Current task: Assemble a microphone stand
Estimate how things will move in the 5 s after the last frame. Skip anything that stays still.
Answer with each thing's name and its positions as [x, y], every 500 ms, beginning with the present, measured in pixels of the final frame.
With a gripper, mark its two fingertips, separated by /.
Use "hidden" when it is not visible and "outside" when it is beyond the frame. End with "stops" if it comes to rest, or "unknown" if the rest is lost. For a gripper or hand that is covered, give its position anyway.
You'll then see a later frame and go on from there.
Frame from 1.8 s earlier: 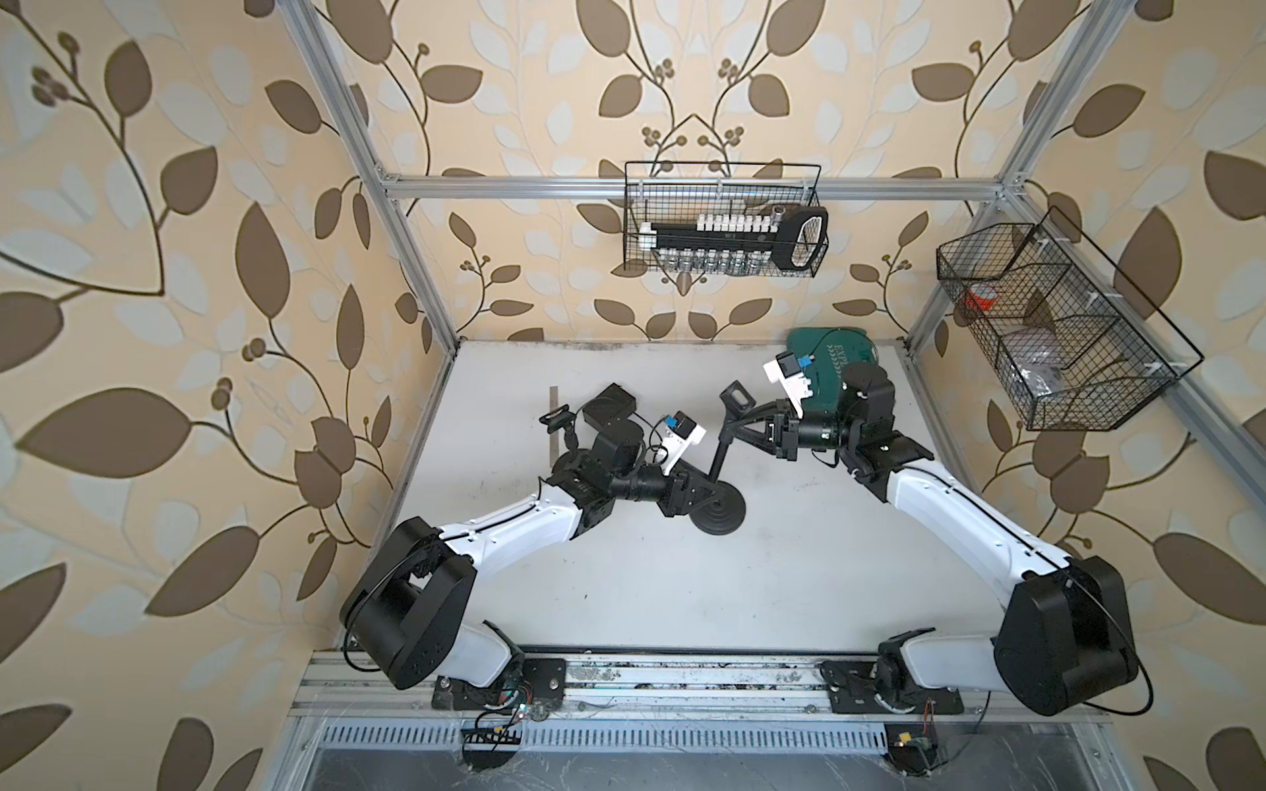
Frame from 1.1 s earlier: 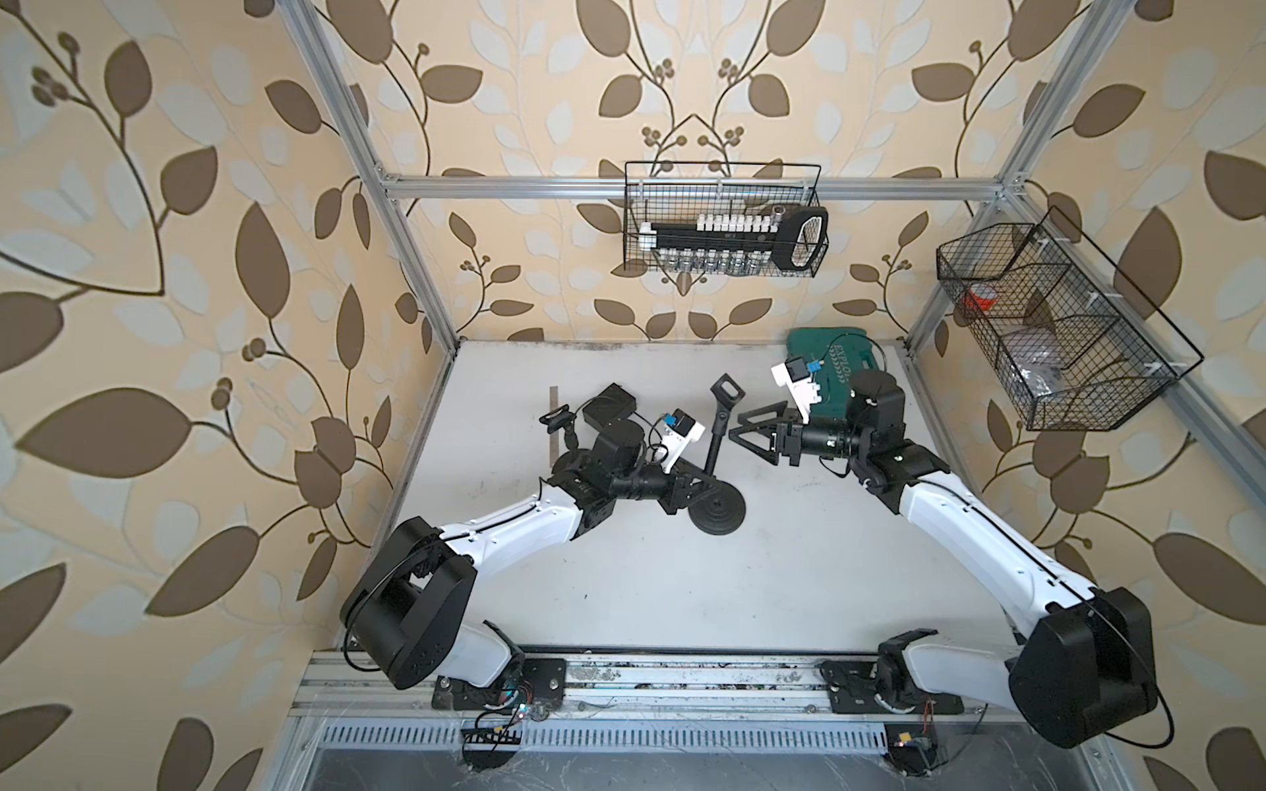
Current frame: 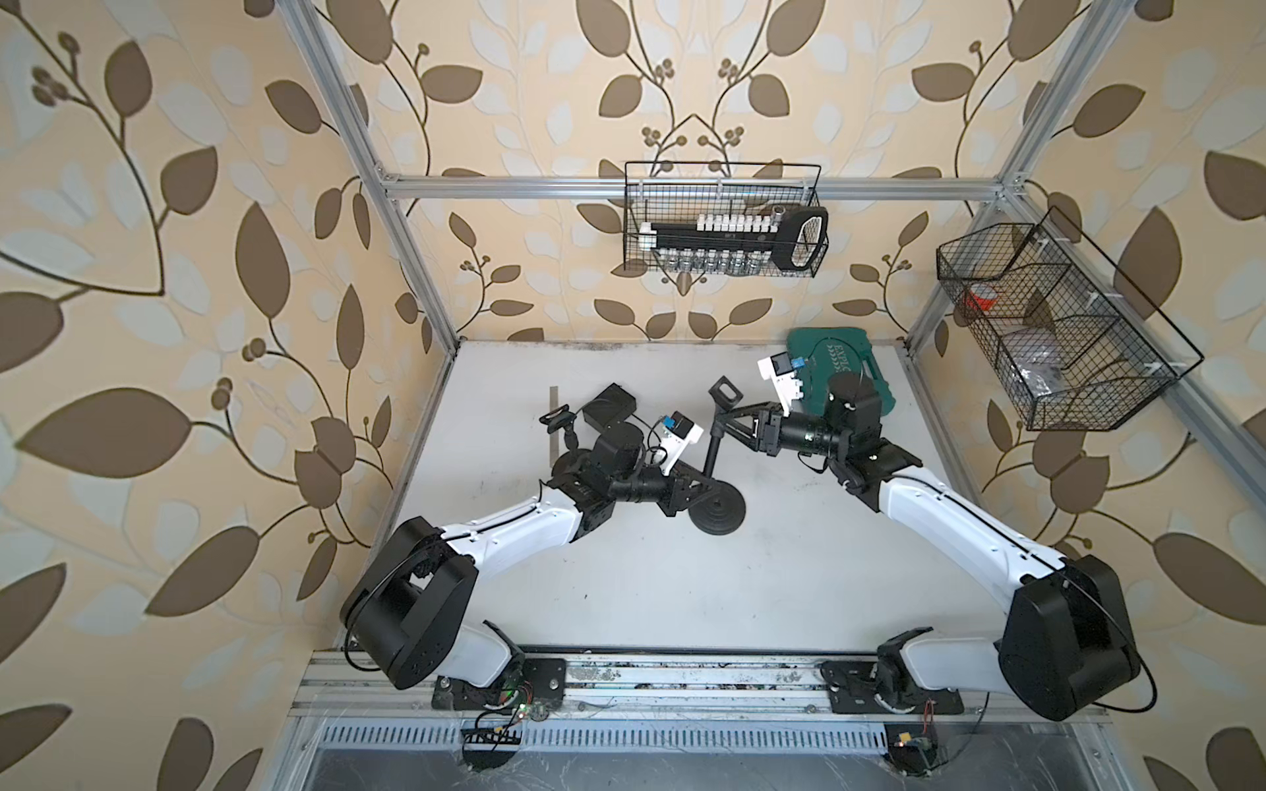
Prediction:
black pole with microphone clip: [718, 427] [718, 427] [738, 449] [738, 459] [735, 460] [733, 462] stops
robot's left gripper: [714, 484]/[718, 488] [713, 484]/[720, 490] [694, 488]/[709, 496] [681, 502]/[697, 513] [689, 496]/[702, 513] [692, 505]/[704, 521] [691, 503]/[704, 520] [689, 504]/[702, 520] [702, 489]/[715, 505] [713, 479]/[723, 491] [722, 487]/[727, 493]
robot's right gripper: [716, 420]/[722, 416] [717, 418]/[720, 417] [736, 444]/[740, 440] [736, 458]/[741, 452] [728, 457]/[733, 451] [730, 461]/[736, 455] [727, 461]/[733, 455] [724, 463]/[730, 457] [713, 467]/[720, 461] [721, 466]/[730, 463] [724, 467]/[732, 464]

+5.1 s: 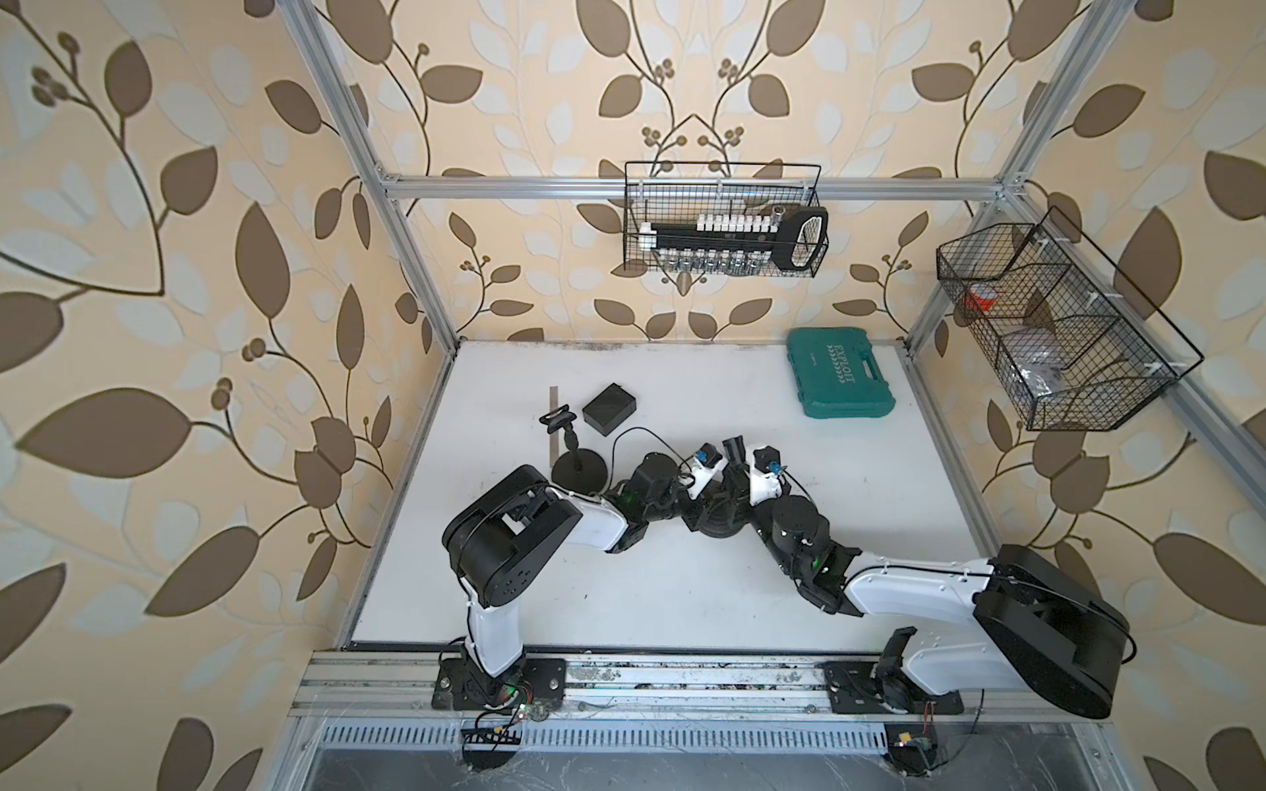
robot's right gripper: [725, 467]/[733, 464] [733, 492]/[757, 478] [732, 505]/[749, 490] [723, 489]/[735, 470] [711, 484]/[720, 465] [711, 478]/[716, 465] [708, 476]/[714, 467] [705, 477]/[716, 471] [707, 474]/[718, 470] [721, 491]/[741, 472] [712, 486]/[723, 463]

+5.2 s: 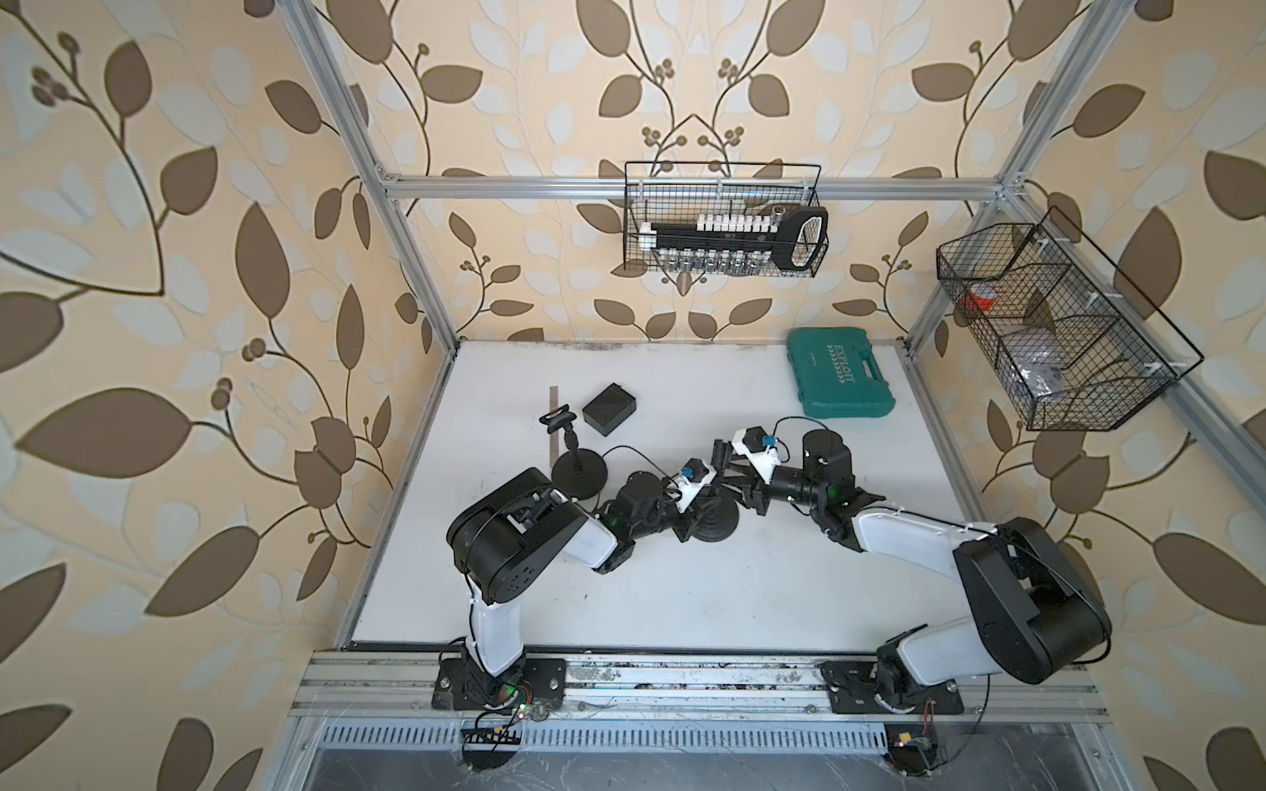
black pole with microphone clip: [720, 473] [718, 471] [714, 469] [707, 469] [705, 469] [703, 469] stops
robot's right gripper: [711, 480]/[719, 462] [713, 474]/[716, 466] [706, 472]/[714, 466] [700, 471]/[709, 467] [702, 485]/[724, 467] [711, 483]/[723, 459] [698, 472]/[700, 453] [697, 470]/[697, 460] [694, 470]/[700, 461] [688, 466]/[697, 460] [715, 474]/[731, 454]

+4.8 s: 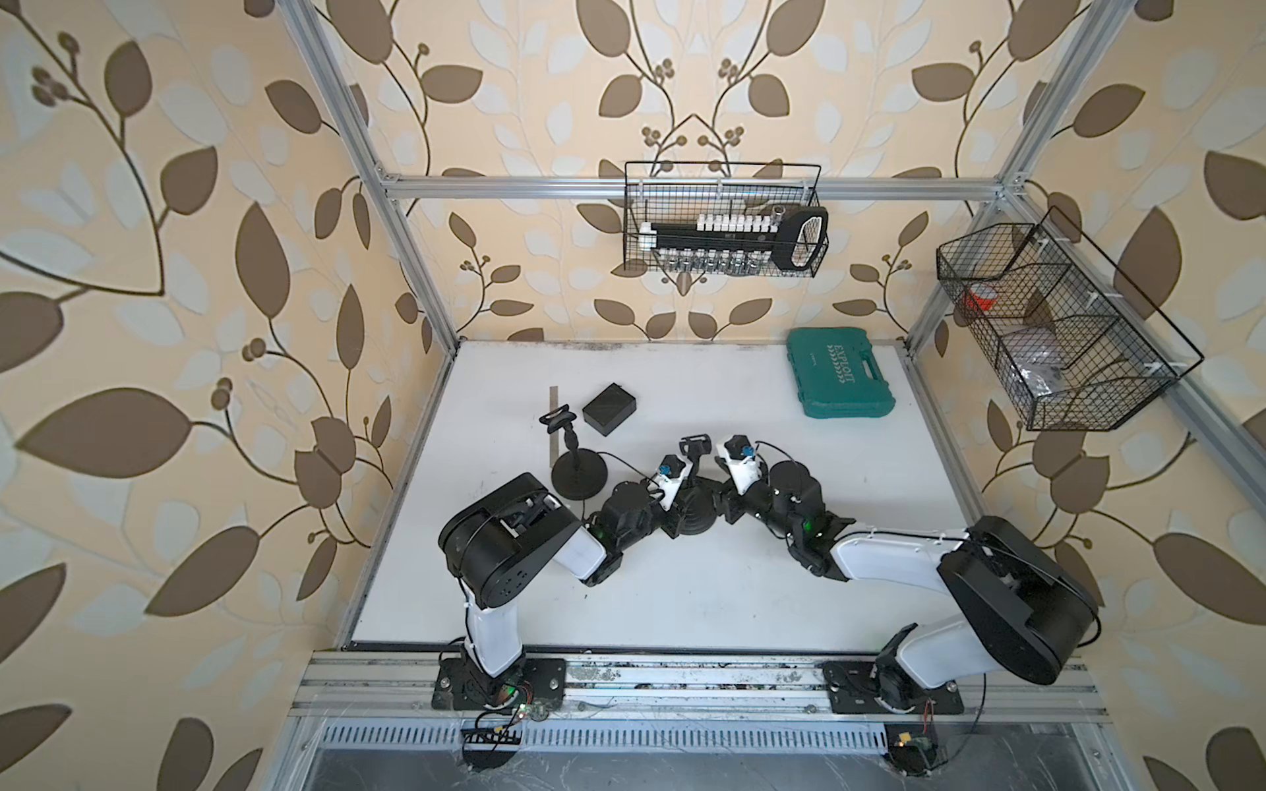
robot's left gripper: [693, 485]/[699, 490] [692, 487]/[698, 492] [693, 487]/[699, 492] [692, 486]/[698, 491] [687, 489]/[695, 497] [690, 490]/[696, 495] [693, 489]/[698, 494] [694, 488]/[699, 493] [696, 488]/[701, 493] [686, 490]/[701, 502] [651, 480]/[672, 485]
robot's right gripper: [695, 478]/[715, 461] [706, 480]/[715, 456] [688, 475]/[694, 456] [681, 471]/[686, 463] [680, 472]/[688, 466] [692, 489]/[712, 473] [700, 483]/[712, 460] [685, 480]/[698, 461] [683, 469]/[695, 456] [684, 465]/[691, 458] [699, 462]/[707, 456]

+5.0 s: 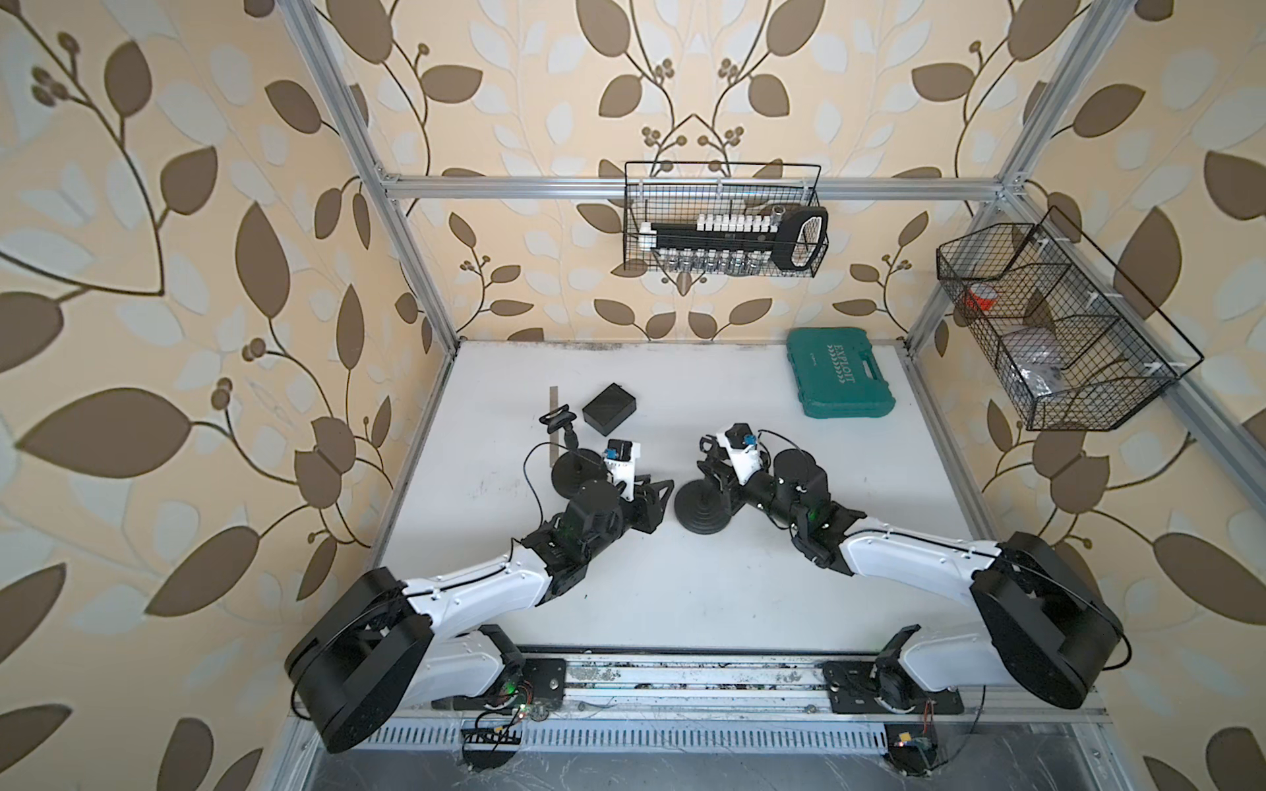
round black stand base: [702, 506] [718, 496] [712, 483] [704, 486] [698, 481] [695, 481] [686, 485] [675, 478] stops
black pole with microphone clip: [710, 465] [730, 451] [732, 429] [732, 425] [729, 418] [725, 417] [719, 424] [706, 417] stops
robot's left gripper: [651, 480]/[672, 485] [636, 502]/[665, 496] [657, 510]/[679, 491] [666, 498]/[682, 479] [677, 489]/[687, 473] [682, 483]/[687, 473] [676, 483]/[679, 476] [658, 474]/[660, 467] stops
robot's right gripper: [699, 462]/[707, 456] [719, 446]/[727, 439] [721, 424]/[728, 418] [717, 422]/[724, 416] [714, 414]/[720, 408] [710, 413]/[716, 407] [705, 417]/[719, 401] [716, 448]/[736, 424] [695, 465]/[707, 450] [685, 454]/[693, 443] [677, 450]/[682, 444]

